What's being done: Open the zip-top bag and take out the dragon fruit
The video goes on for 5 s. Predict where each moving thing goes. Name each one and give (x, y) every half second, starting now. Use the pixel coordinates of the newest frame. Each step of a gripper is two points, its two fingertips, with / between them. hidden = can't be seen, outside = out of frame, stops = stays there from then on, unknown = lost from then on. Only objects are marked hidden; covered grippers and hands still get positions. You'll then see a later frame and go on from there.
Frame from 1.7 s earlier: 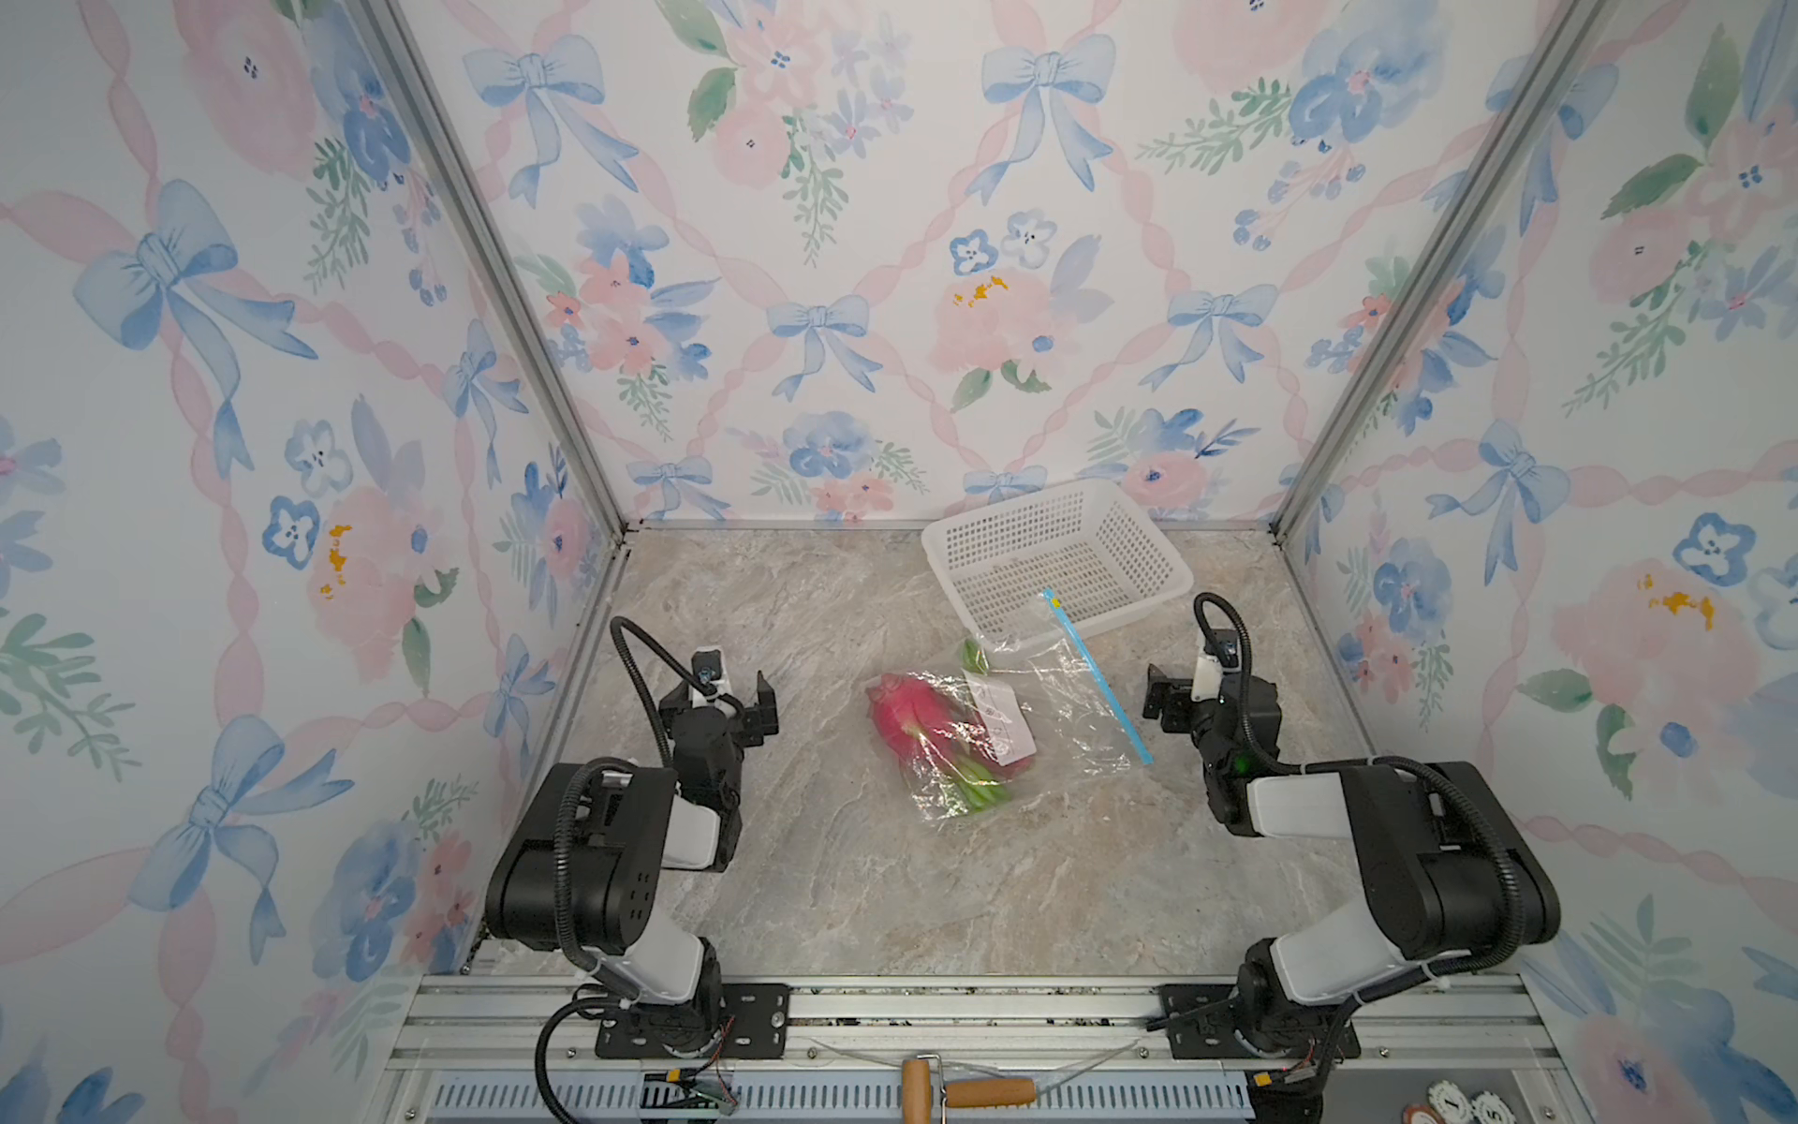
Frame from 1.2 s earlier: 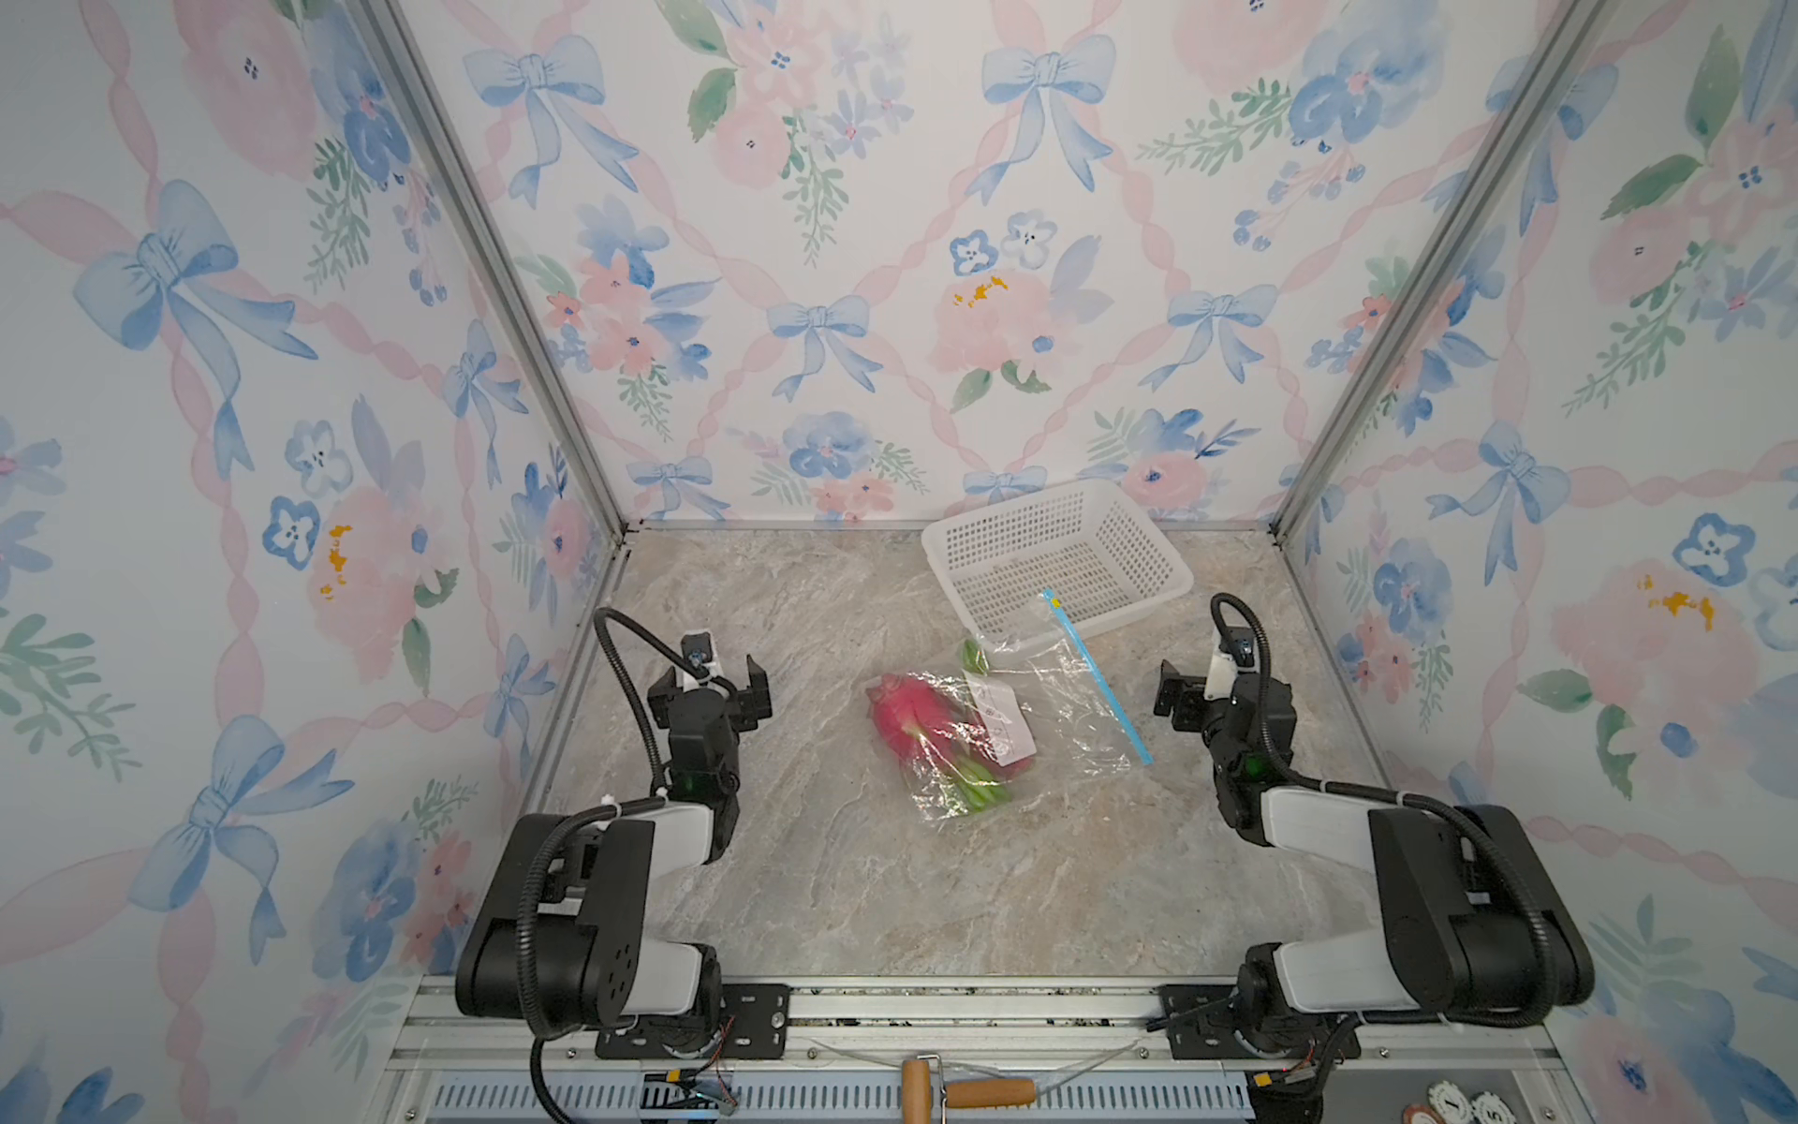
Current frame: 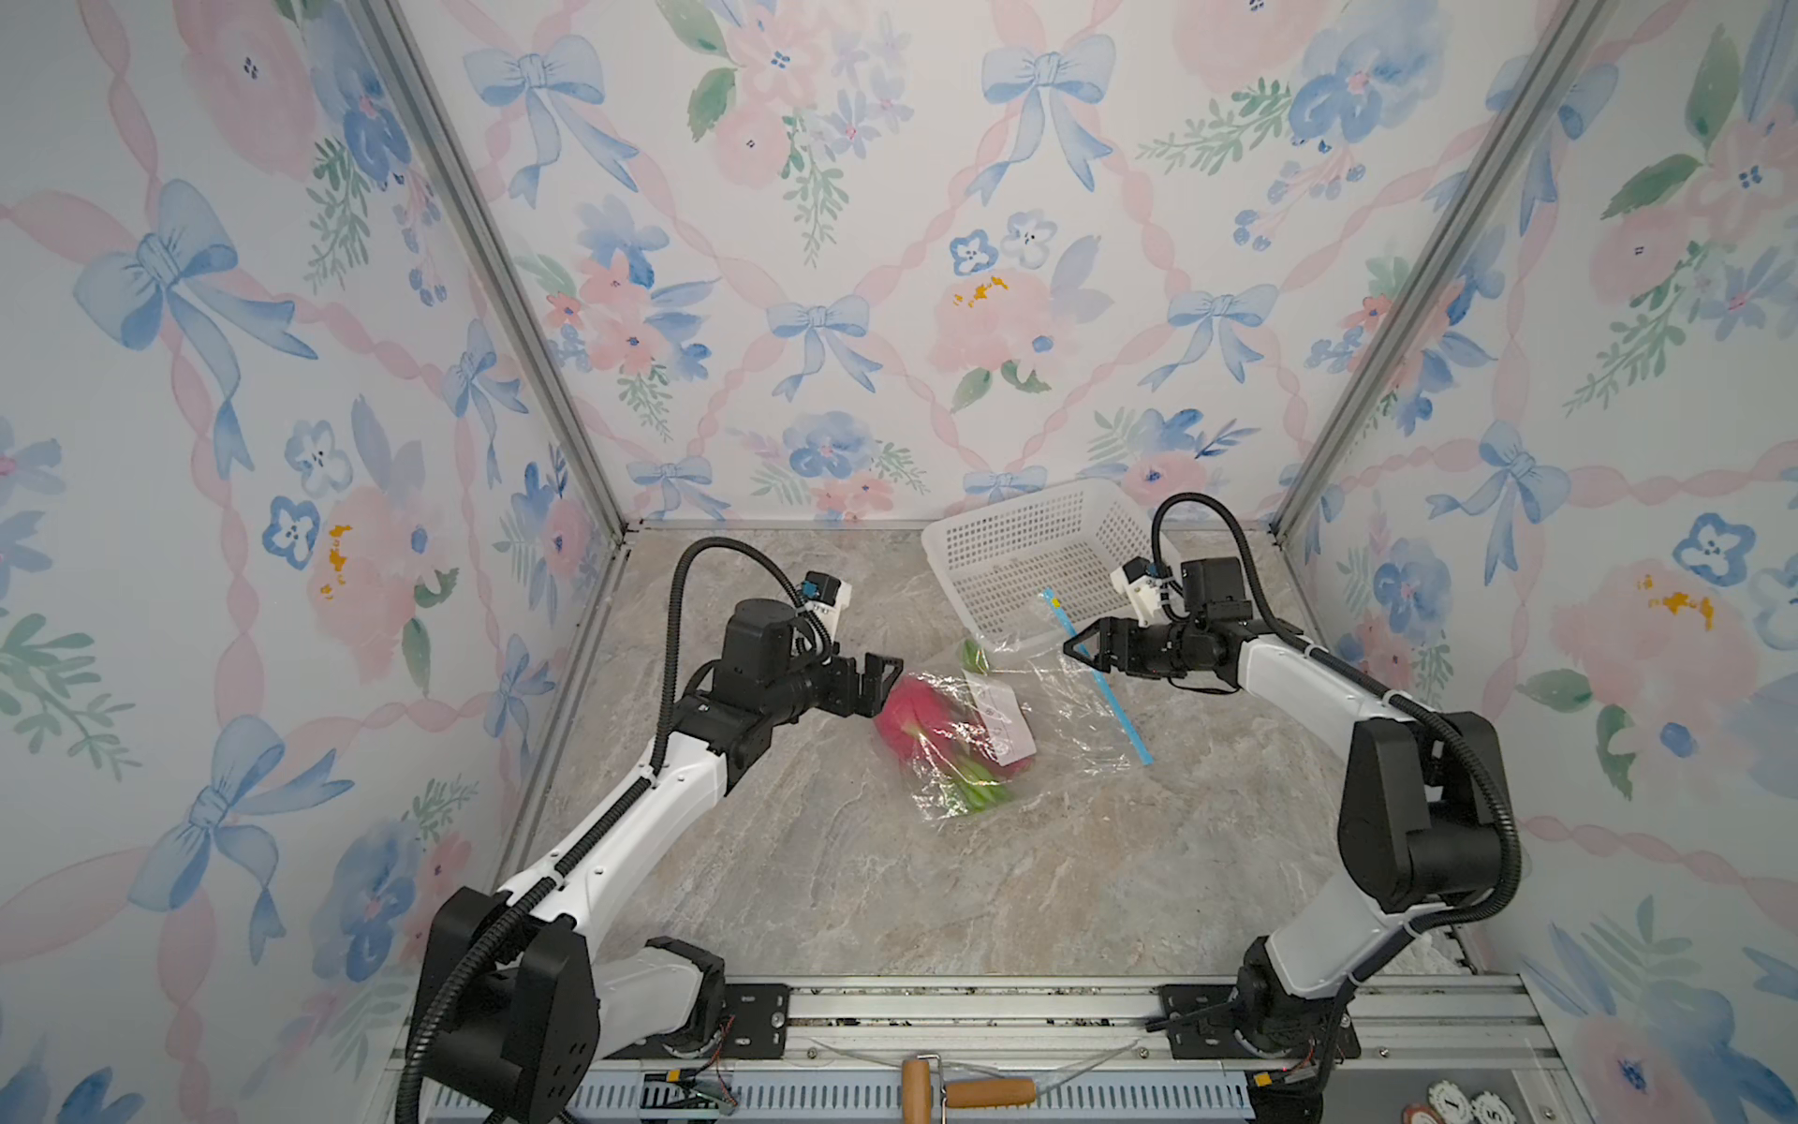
clear zip-top bag with blue zipper: (1006, 717) (1006, 716) (1006, 715) (1006, 713) (1006, 712) (1006, 709) (1006, 706) (1006, 703) (1006, 700) (1006, 697) (975, 679)
robot's left gripper: (839, 649)/(900, 665) (841, 653)/(897, 668) (842, 659)/(897, 674) (842, 664)/(896, 678) (850, 669)/(904, 685) (898, 671)/(948, 699) (908, 672)/(956, 706) (897, 685)/(946, 720) (896, 685)/(945, 720) (893, 688)/(943, 724) (875, 675)/(927, 710)
robot's right gripper: (1066, 647)/(1098, 653) (1055, 591)/(1073, 594) (1045, 601)/(1053, 604) (1046, 598)/(1049, 599) (1035, 604)/(1048, 608) (1134, 688)/(1172, 715) (1064, 759)/(1095, 784) (1067, 729)/(1088, 746) (1098, 715)/(1121, 736) (1095, 710)/(1098, 713) (1042, 642)/(1043, 641)

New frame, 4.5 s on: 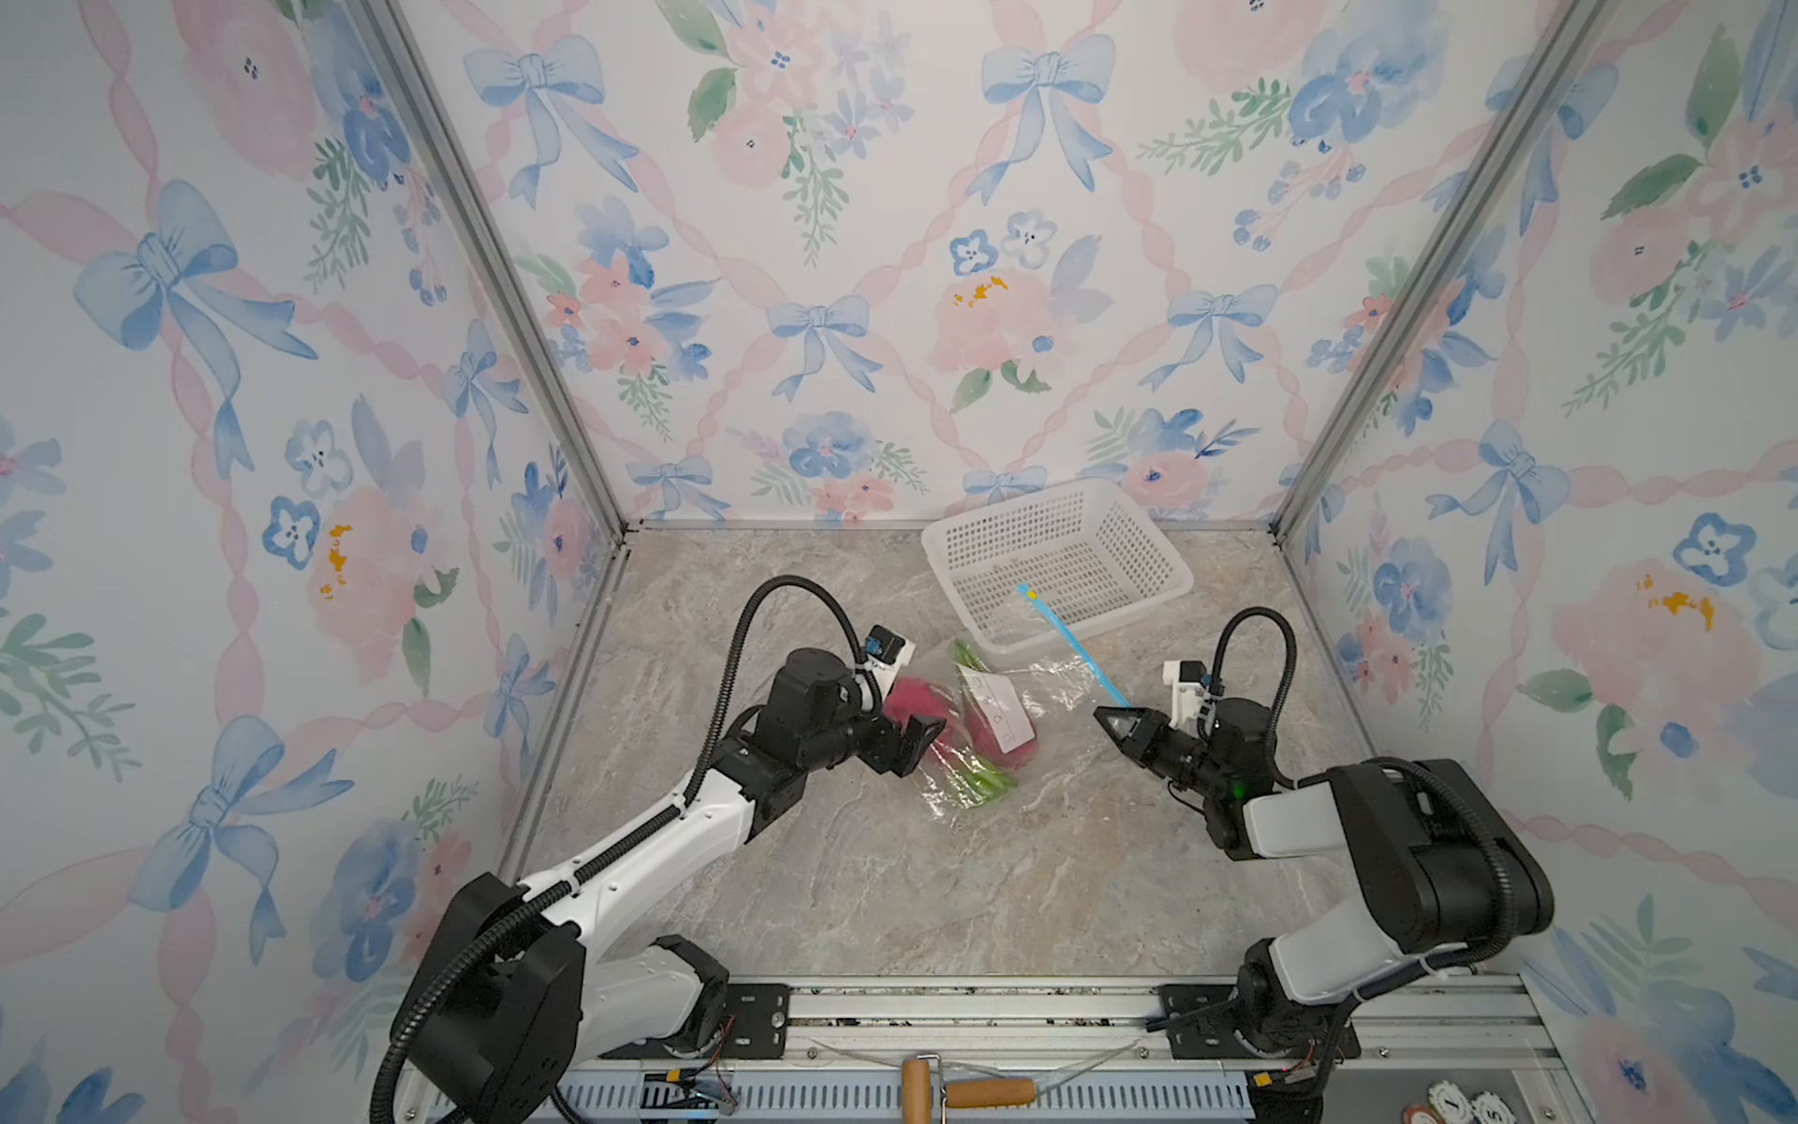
clear zip-top bag with blue zipper: (1006, 697) (975, 679) (964, 702) (996, 727) (1011, 741) (1011, 742) (1013, 748) (1013, 756) (950, 776) (952, 770) (947, 714)
pink dragon fruit: (958, 728) (960, 723) (974, 727) (998, 751) (1008, 762) (1008, 762) (1007, 766) (987, 774) (901, 785) (914, 785) (922, 749)
robot's left gripper: (893, 688)/(943, 724) (875, 675)/(927, 710) (845, 689)/(897, 733) (858, 674)/(903, 731) (876, 634)/(915, 694) (917, 640)/(922, 675) (920, 674)/(920, 679) (937, 665)/(938, 669) (941, 671)/(942, 675) (927, 657)/(929, 660) (925, 671)/(927, 675)
robot's right gripper: (1095, 710)/(1098, 713) (1042, 642)/(1043, 641) (1024, 672)/(1025, 670) (1090, 718)/(1091, 715) (1087, 733)/(1088, 731) (1086, 735)/(1086, 732) (1088, 732)/(1088, 730) (1115, 730)/(1136, 680) (999, 720)/(1004, 679) (960, 712)/(968, 657) (963, 717)/(972, 661)

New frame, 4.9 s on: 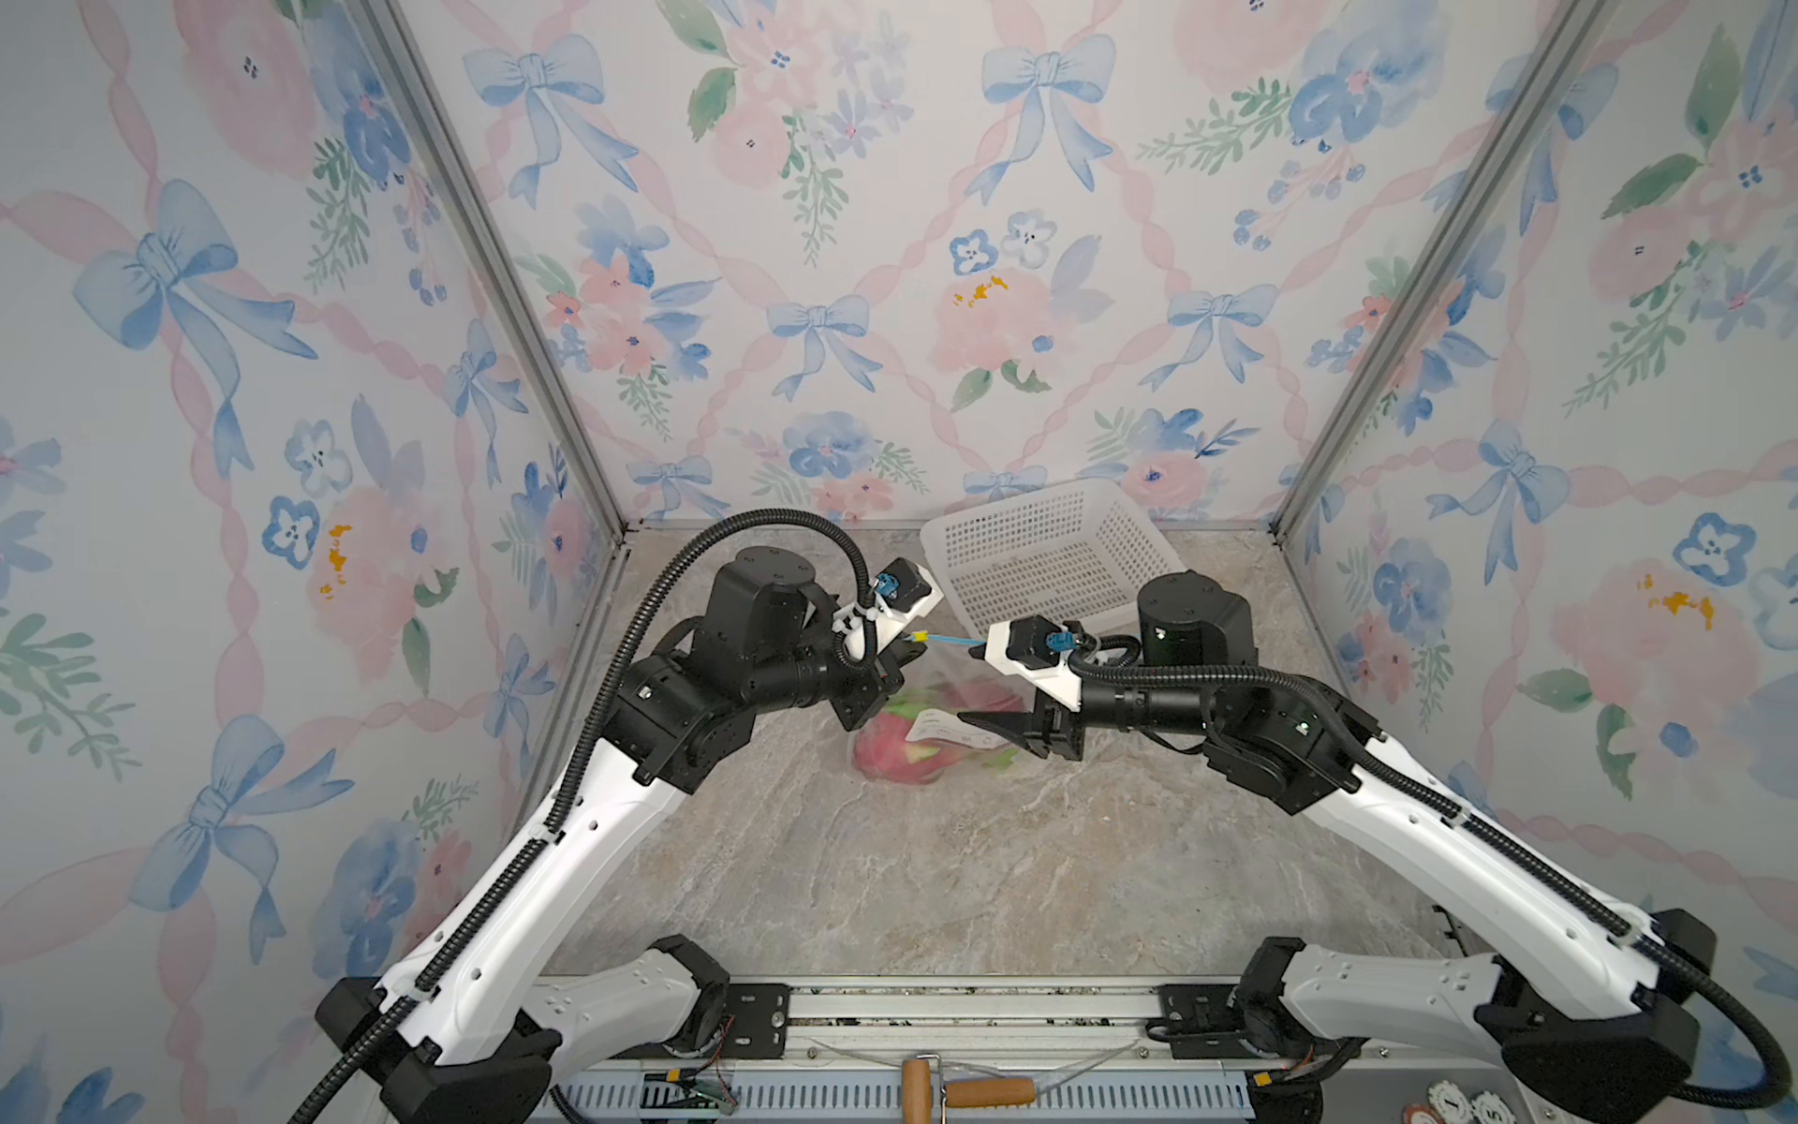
clear zip-top bag with blue zipper: (947, 705) (950, 750) (951, 758) (952, 764) (952, 766) (952, 770) (964, 778) (961, 773) (958, 752) (958, 759) (963, 765)
pink dragon fruit: (921, 742) (924, 776) (927, 779) (930, 781) (930, 783) (933, 787) (950, 795) (935, 809) (938, 786) (933, 794) (935, 802)
robot's left gripper: (921, 646)/(924, 650) (929, 715)/(930, 719) (930, 724)/(931, 728) (932, 729)/(934, 733) (931, 730)/(933, 734) (932, 728)/(934, 731) (930, 722)/(931, 726) (891, 679)/(893, 683) (877, 671)/(880, 674) (870, 672)/(872, 675) (886, 689)/(888, 693)
robot's right gripper: (962, 713)/(973, 653) (953, 728)/(954, 692) (933, 734)/(931, 703) (925, 727)/(924, 711) (923, 724)/(923, 715) (928, 720)/(928, 711) (961, 715)/(961, 706) (1034, 722)/(1035, 713) (1081, 733)/(1082, 725) stops

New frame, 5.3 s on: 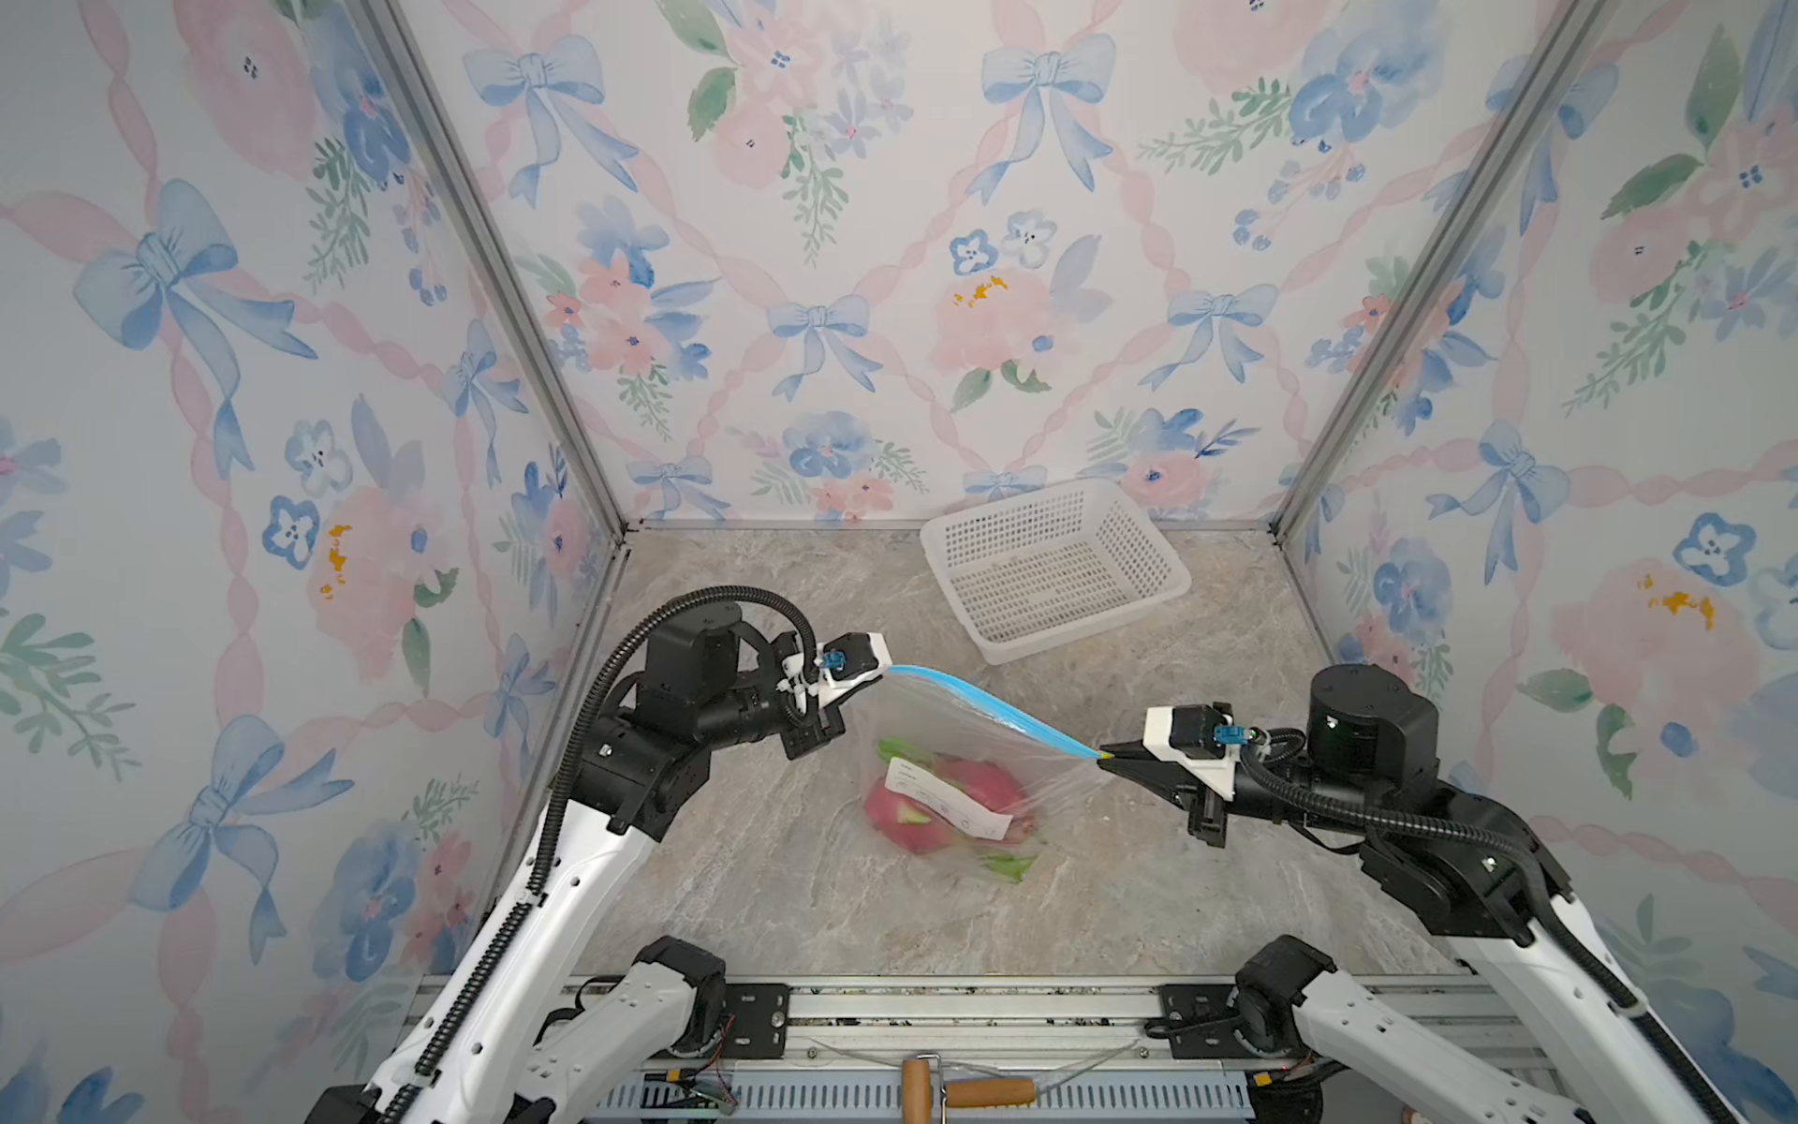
clear zip-top bag with blue zipper: (972, 767) (969, 792) (969, 805) (972, 809) (973, 808) (975, 806) (969, 803) (982, 772) (1000, 735) (995, 731) (972, 718)
pink dragon fruit: (944, 804) (940, 817) (938, 823) (938, 826) (940, 826) (941, 825) (939, 825) (966, 802) (1001, 771) (998, 768) (970, 759)
robot's left gripper: (874, 672)/(876, 676) (876, 694)/(877, 698) (880, 714)/(881, 718) (882, 719)/(883, 724) (882, 720)/(883, 724) (890, 720)/(891, 725) (892, 694)/(896, 730) (853, 635)/(888, 678) (917, 662)/(950, 675) (946, 672)/(972, 679) (940, 674)/(943, 674)
robot's right gripper: (1100, 762)/(1101, 752) (1088, 826)/(1088, 804) (1057, 749)/(1074, 695) (1016, 777)/(1032, 734) (1025, 778)/(1039, 743) (984, 764)/(992, 740) (961, 756)/(962, 754) (1001, 684)/(1002, 683) (999, 663)/(1000, 662) (995, 657)/(996, 657) (983, 652)/(984, 652)

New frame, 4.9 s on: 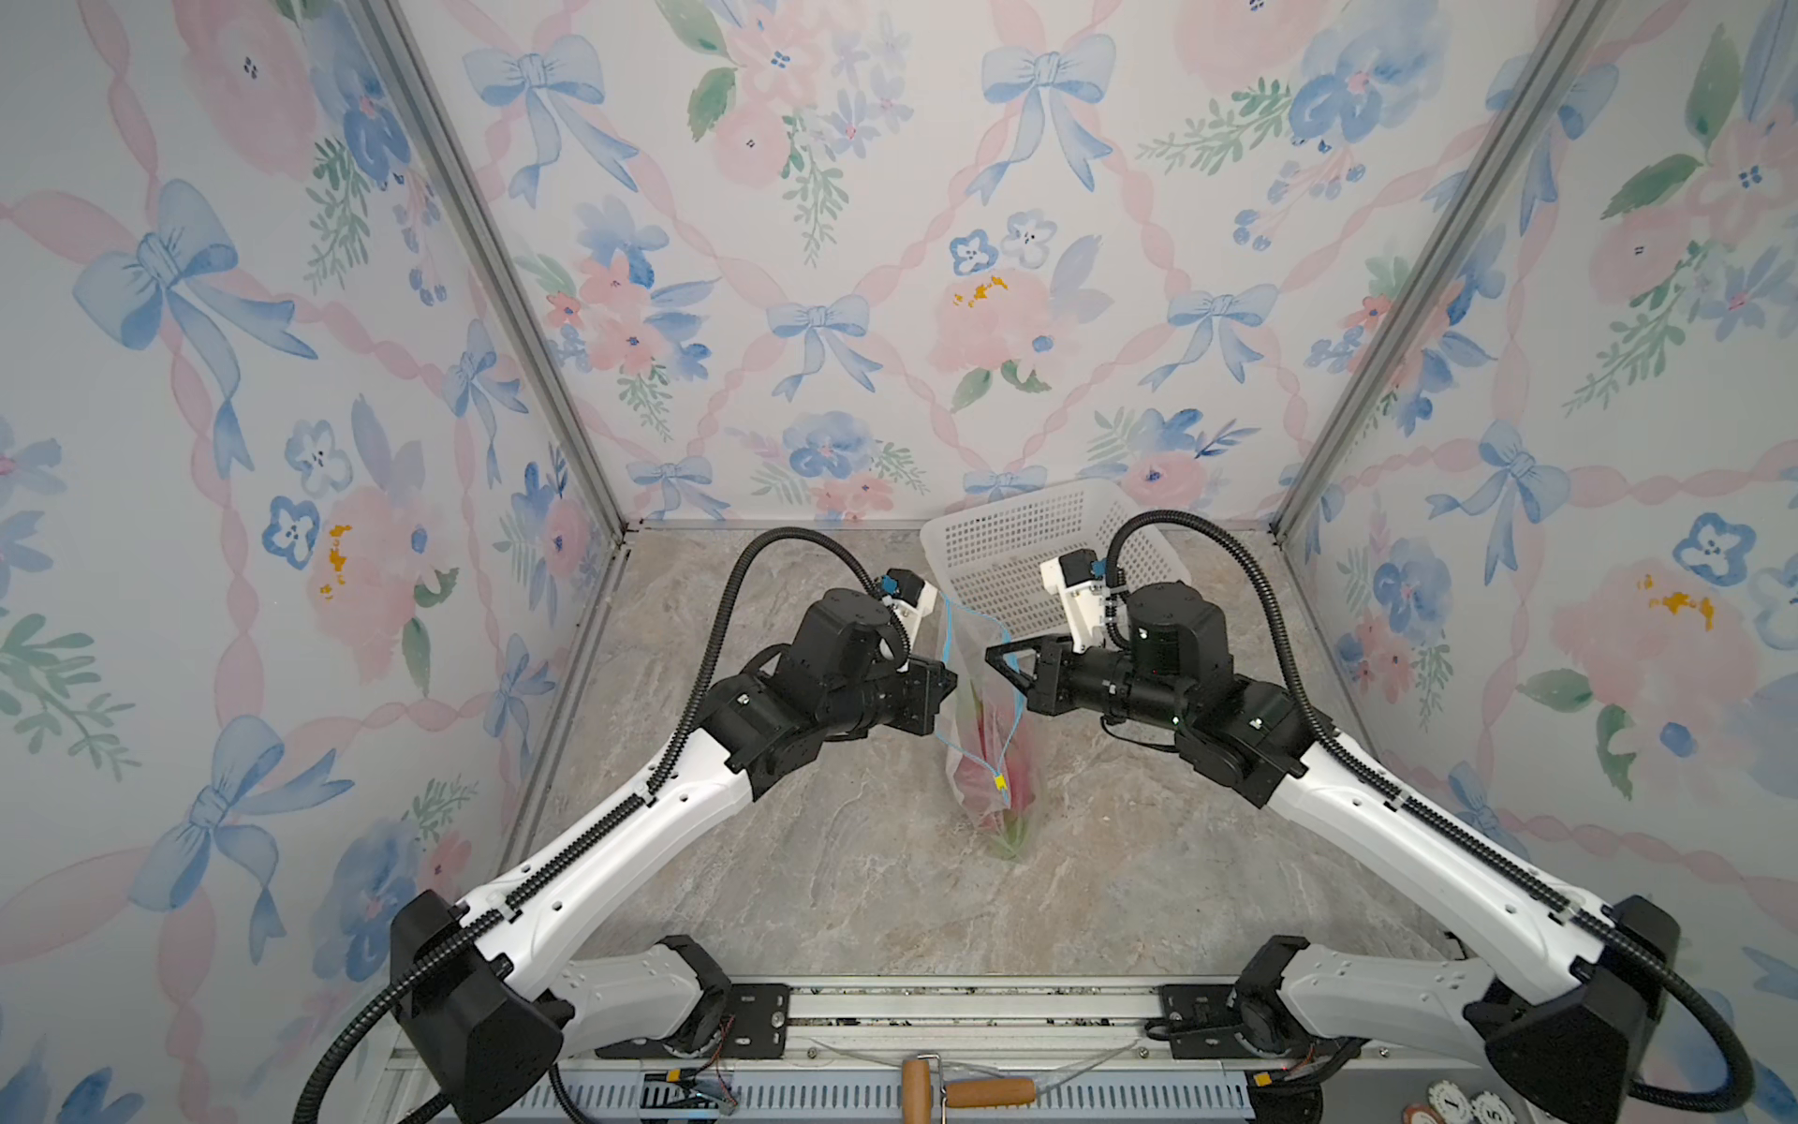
clear zip-top bag with blue zipper: (989, 731) (905, 666) (905, 733) (954, 742) (963, 751) (971, 744) stops
pink dragon fruit: (992, 770) (885, 717) (874, 764) (893, 765) (907, 767) (917, 763) (918, 756) (917, 747) stops
robot's left gripper: (951, 679)/(954, 680) (885, 593)/(888, 593) (956, 691)/(959, 691) (1048, 697)/(1051, 698) (1070, 700)/(1073, 701) (1075, 681)/(1078, 683) (1066, 681)/(1098, 697) (903, 668)/(946, 676) (846, 751)/(880, 749) (856, 748)/(879, 748) (877, 733)/(879, 732)
robot's right gripper: (987, 654)/(988, 654) (963, 620)/(964, 620) (980, 706)/(981, 706) (1083, 694)/(1098, 696) (1054, 735)/(1055, 736) (1028, 763)/(1029, 763) (1023, 761)/(1024, 761) (1021, 757)/(1029, 762) (1019, 759)/(1033, 767) (1039, 769)/(1056, 780) (1036, 768)/(1053, 778)

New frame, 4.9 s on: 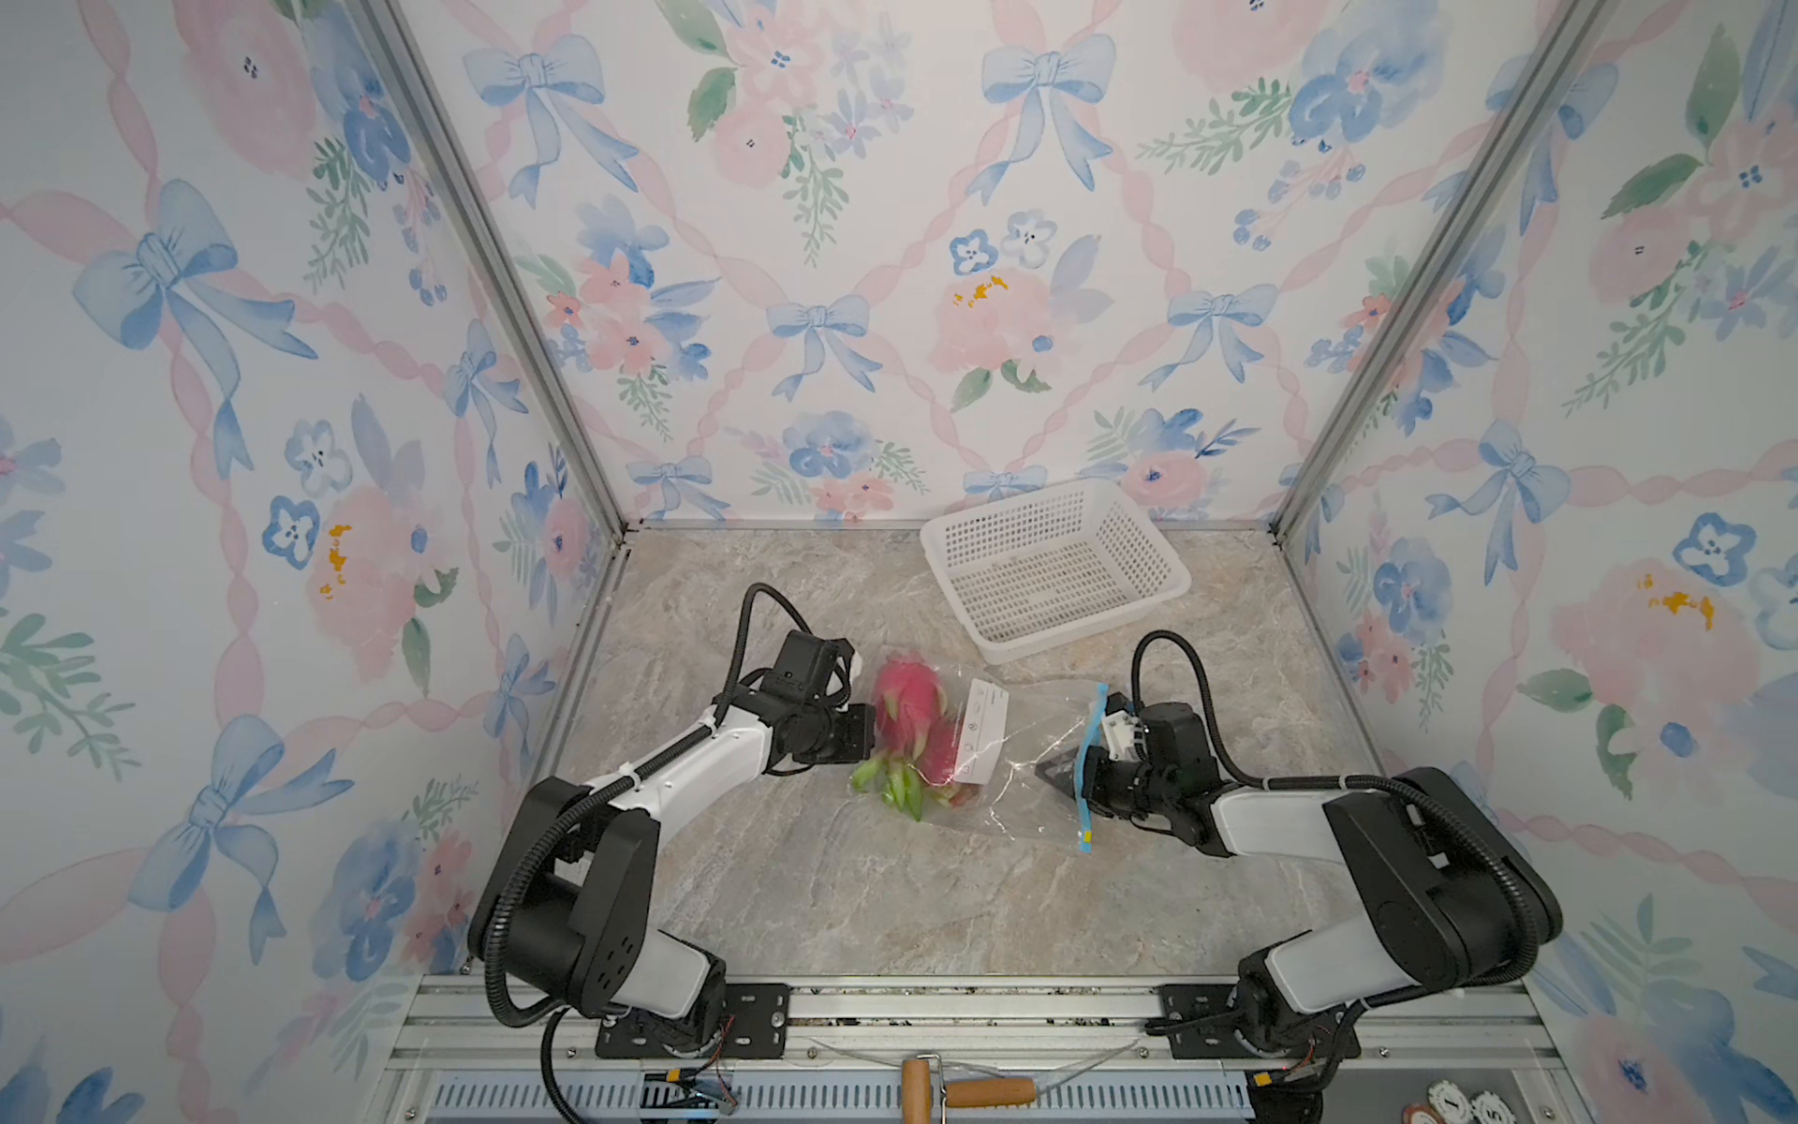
clear zip-top bag with blue zipper: (980, 753) (977, 746) (975, 742) (975, 742) (983, 738) (1003, 722) (981, 742) (954, 754) (943, 761) (949, 767) (959, 770)
pink dragon fruit: (916, 736) (916, 729) (915, 725) (914, 724) (925, 719) (962, 709) (930, 735) (908, 750) (914, 750) (925, 756) (935, 763)
robot's left gripper: (870, 742)/(872, 742) (929, 675)/(932, 675) (846, 721)/(876, 720) (857, 730)/(882, 726) (892, 716)/(895, 716) (937, 683)/(939, 683) (895, 728)/(897, 728) (873, 767)/(876, 767) (877, 758)/(879, 758) (889, 764)/(892, 764) (896, 772)/(899, 773)
robot's right gripper: (1038, 771)/(1056, 781) (1034, 762)/(1051, 772) (1033, 760)/(1049, 769) (1032, 759)/(1048, 768) (1032, 757)/(1047, 766) (1026, 749)/(1043, 760) (1018, 739)/(1037, 752) (976, 757)/(1001, 763) (955, 778)/(985, 785) stops

